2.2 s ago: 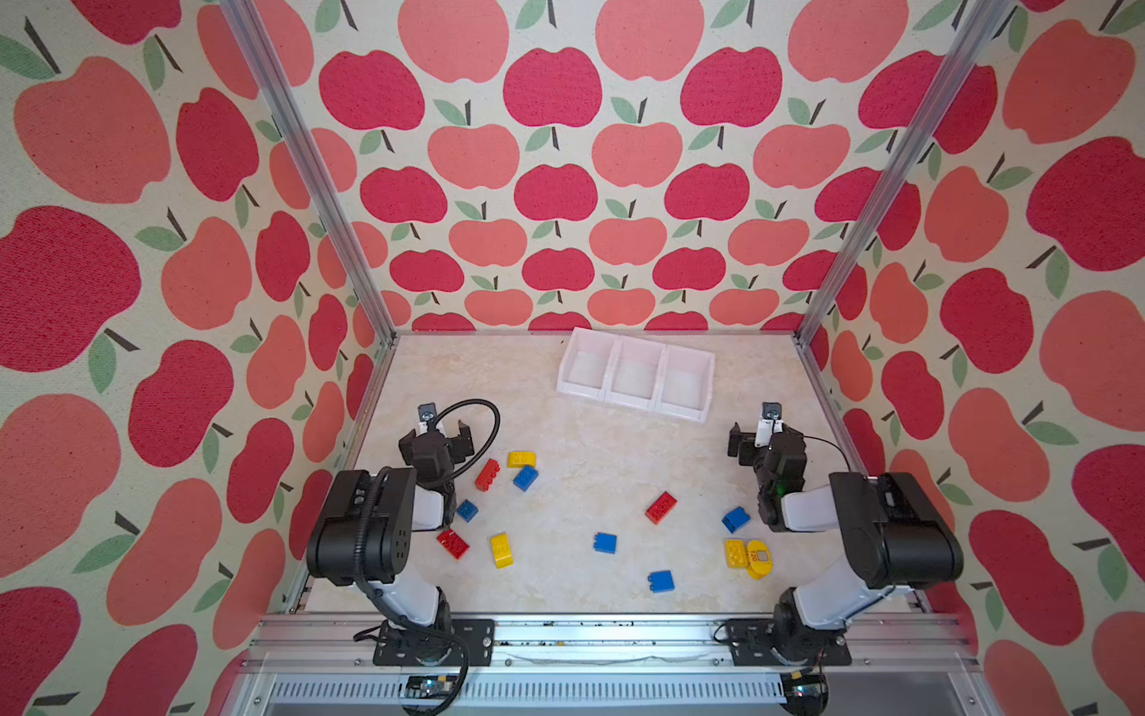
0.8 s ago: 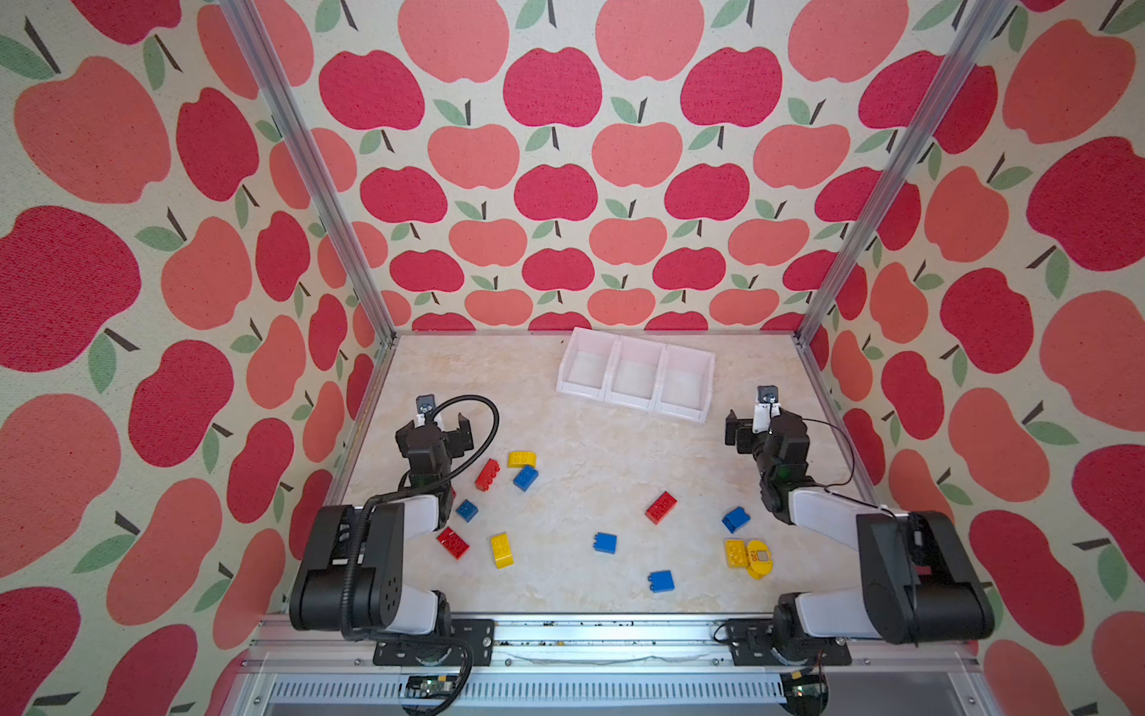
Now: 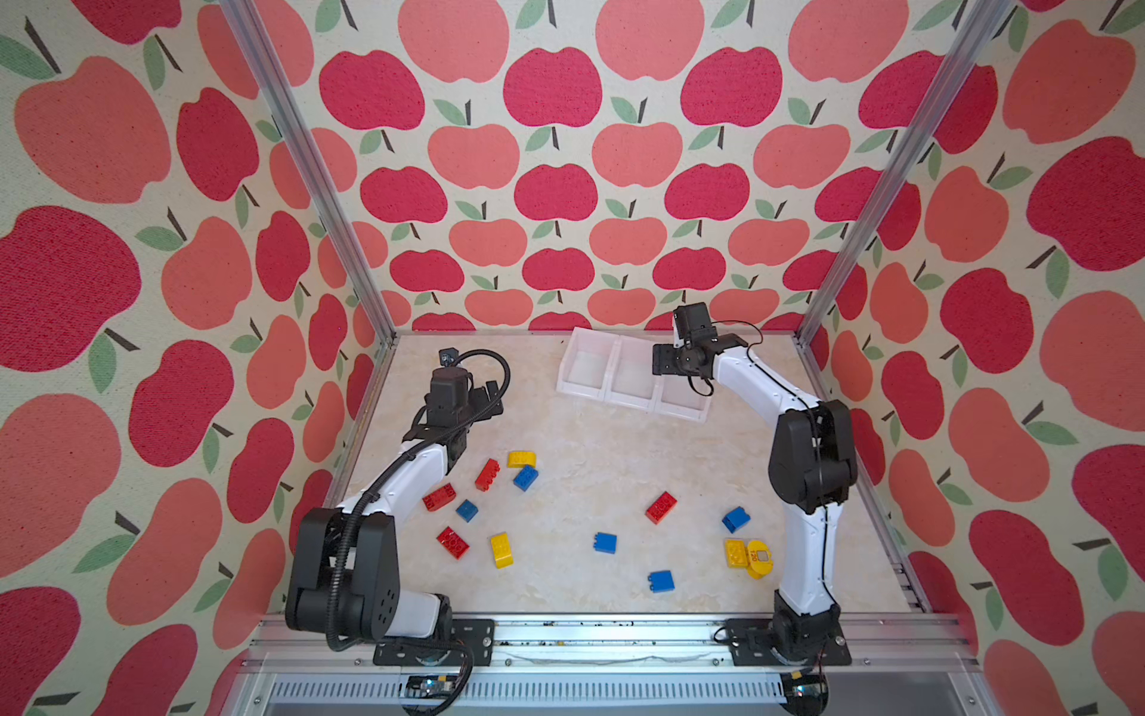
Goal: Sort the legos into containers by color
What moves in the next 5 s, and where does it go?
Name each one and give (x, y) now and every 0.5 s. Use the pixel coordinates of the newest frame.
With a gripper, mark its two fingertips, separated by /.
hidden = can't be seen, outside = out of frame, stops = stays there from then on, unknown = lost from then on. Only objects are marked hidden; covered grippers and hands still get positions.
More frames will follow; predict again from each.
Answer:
white three-compartment tray: (635, 374) (635, 377) (635, 379) (622, 398) (608, 417) stops
red lego brick: (660, 507) (660, 507) (660, 507) (660, 507) (660, 507) (660, 507) (660, 507) (659, 507) (660, 509) (657, 502) (628, 455)
left gripper: (469, 388)/(496, 383) (471, 391)/(497, 387) (474, 394)/(499, 390) (473, 399)/(497, 396) (472, 405)/(496, 403) (485, 405)/(502, 416) (499, 405)/(510, 430) stops
right gripper: (655, 369)/(669, 372) (652, 375)/(665, 378) (649, 381)/(660, 383) (635, 402)/(647, 404) (621, 422)/(633, 424) (629, 441)/(663, 449) (641, 474)/(687, 490) (645, 495)/(688, 517) (650, 496)/(683, 515) (649, 492)/(669, 502) (619, 446)/(639, 454)

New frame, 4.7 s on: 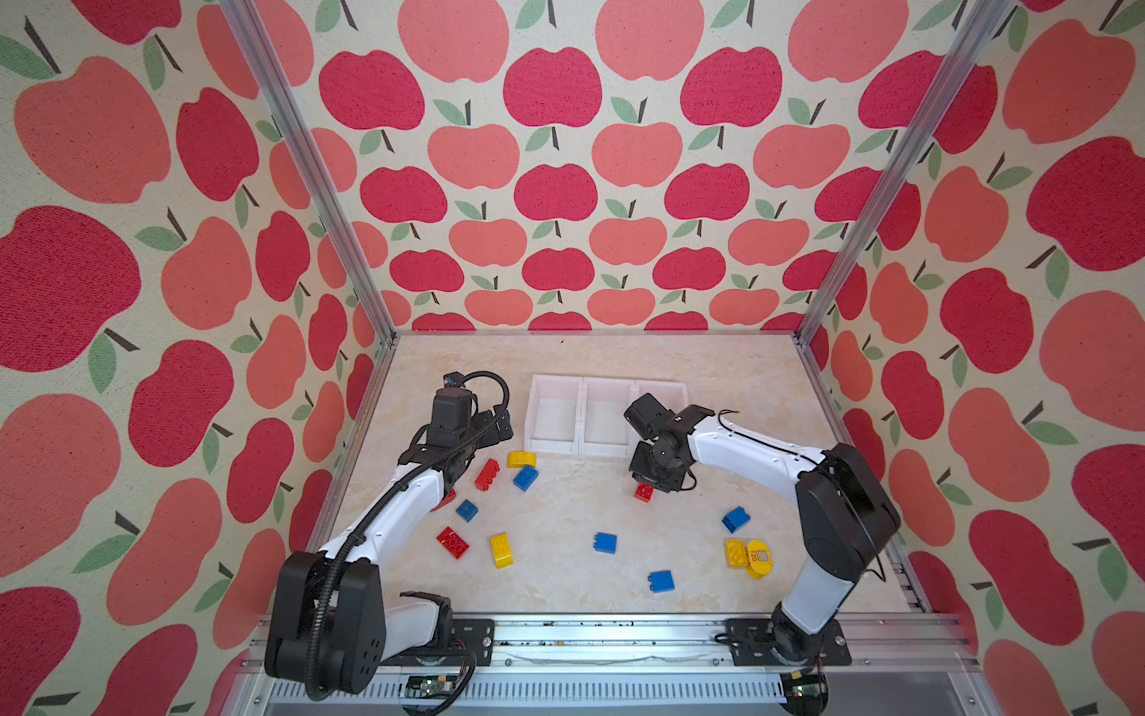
red lego brick: (646, 487) (616, 435) (605, 413) (602, 426) stops
right gripper: (637, 476)/(658, 485) (607, 427)/(626, 433) (596, 406)/(614, 412) (593, 413)/(623, 418) (633, 435)/(672, 451) (680, 459)/(727, 488) (711, 480)/(759, 517) (719, 492)/(761, 530) (718, 498)/(756, 532) (720, 503)/(749, 530) (717, 499)/(738, 518)

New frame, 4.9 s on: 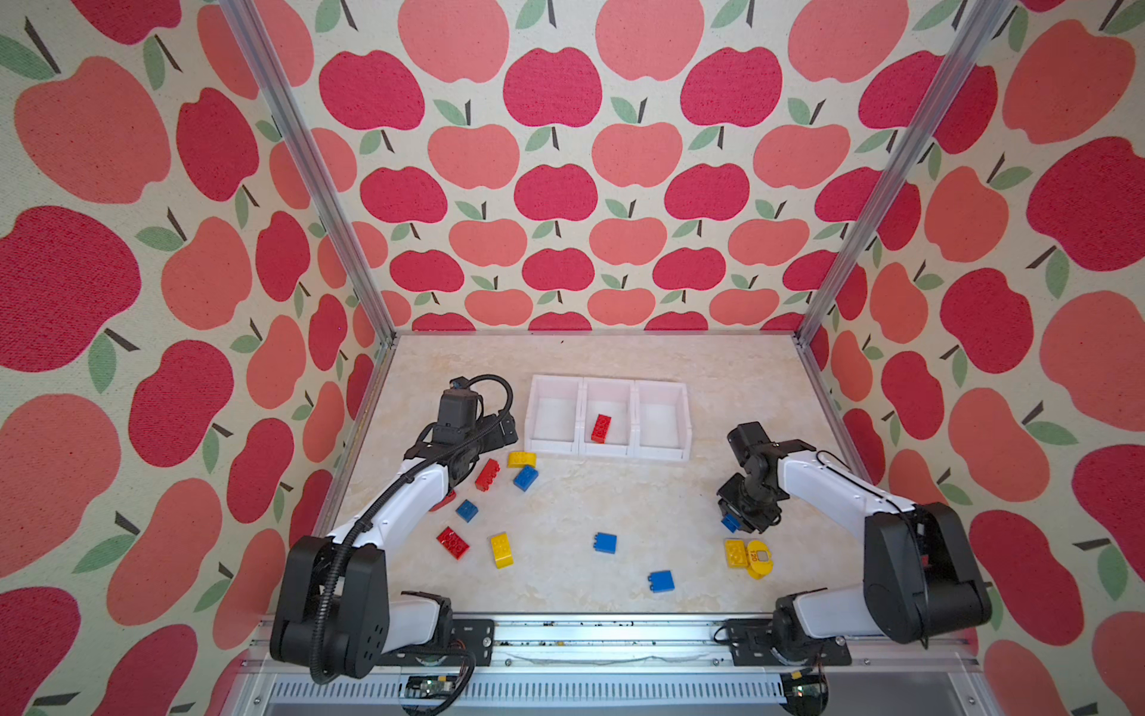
blue lego brick: (732, 521) (701, 470) (672, 427) (657, 423) (655, 435) stops
red lego brick: (487, 474) (487, 474) (487, 474) (487, 474) (487, 474) (487, 474) (487, 474) (487, 475) (488, 477) (495, 469) (541, 447)
left gripper: (504, 415)/(515, 440) (504, 414)/(515, 439) (504, 413)/(515, 438) (503, 413)/(515, 438) (503, 417)/(513, 442) (497, 428)/(512, 450) (477, 451)/(506, 458) (463, 470)/(501, 467) (476, 474)/(499, 473) (488, 467)/(504, 467) (534, 446)/(550, 444)
right gripper: (723, 508)/(744, 528) (692, 462)/(712, 476) (663, 422)/(683, 432) (648, 418)/(669, 424) (645, 424)/(671, 428) (645, 424)/(678, 428) (647, 422)/(683, 428) (650, 421)/(688, 428) (651, 424)/(690, 431) (653, 428)/(693, 436) (657, 432)/(698, 443)

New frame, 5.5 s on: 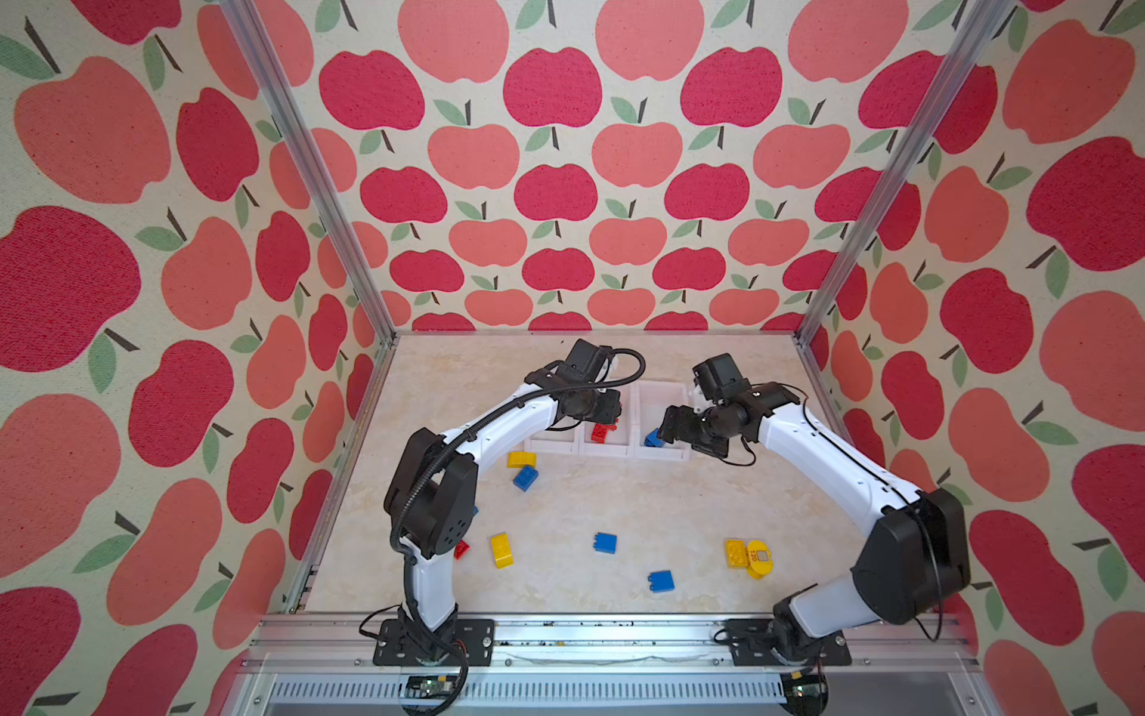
yellow lego brick: (735, 553) (735, 553) (735, 553) (735, 553) (735, 553) (735, 553) (735, 553) (735, 553) (734, 553) (725, 554) (706, 530)
left gripper: (603, 419)/(619, 415) (612, 419)/(628, 417) (608, 418)/(630, 415) (601, 414)/(626, 408) (591, 412)/(614, 404) (584, 413)/(606, 405) (581, 416)/(603, 406) (578, 418)/(600, 408) (574, 419)/(595, 408) (572, 420)/(593, 409) (560, 428)/(579, 415)
right gripper: (662, 437)/(705, 451) (669, 440)/(714, 456) (674, 449)/(720, 466) (685, 474)/(734, 491) (694, 511)/(749, 525) (694, 526)/(751, 540) (691, 523)/(748, 536) (686, 521)/(743, 533) (692, 530)/(744, 543) (705, 540)/(737, 546) (695, 519)/(717, 524)

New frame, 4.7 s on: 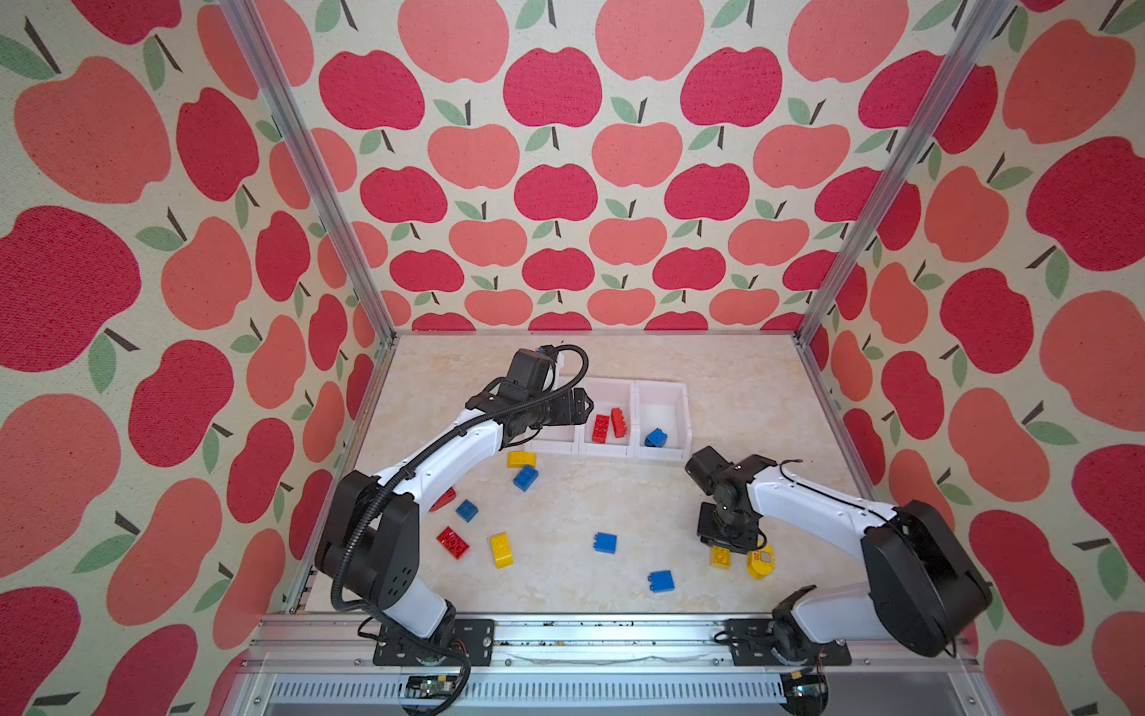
yellow lego brick: (721, 555) (696, 514) (633, 447) (583, 408) (562, 405) (564, 421) stops
left gripper: (571, 421)/(592, 410) (553, 433)/(571, 419) (522, 453)/(537, 433) (513, 462)/(526, 442) stops
right gripper: (710, 544)/(733, 548) (685, 503)/(707, 508) (624, 440)/(644, 442) (574, 403)/(594, 403) (551, 399)/(572, 397) (547, 406)/(580, 403) (555, 405)/(587, 403) (621, 440)/(660, 440) (683, 485)/(733, 494) (721, 521)/(776, 550) (729, 533)/(777, 560)

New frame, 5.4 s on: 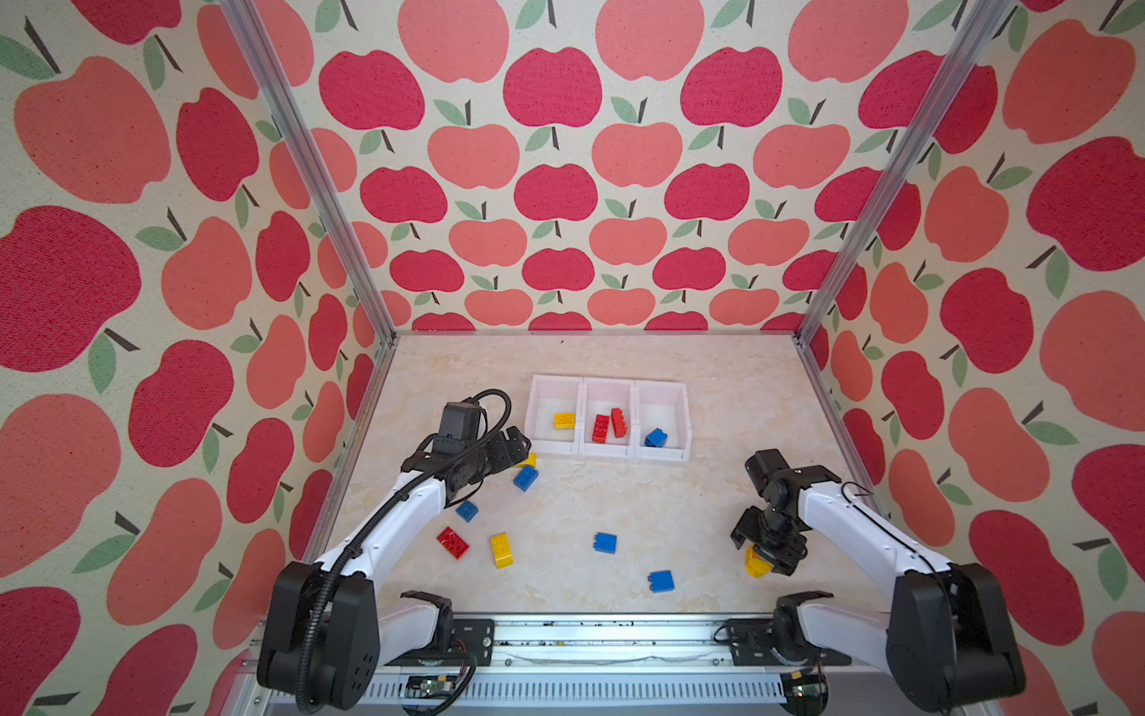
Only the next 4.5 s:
rounded yellow lego piece: (759, 558) (755, 557) (726, 512) (661, 456) (593, 421) (551, 401) (547, 410) (555, 430) stops
right gripper: (735, 542)/(778, 569) (743, 544)/(769, 563) (717, 504)/(739, 518) (652, 451)/(673, 460) (586, 417)/(604, 426) (546, 396)/(560, 408) (538, 405)/(556, 413) (535, 403)/(560, 412) (542, 403)/(567, 410) (594, 424)/(632, 424)

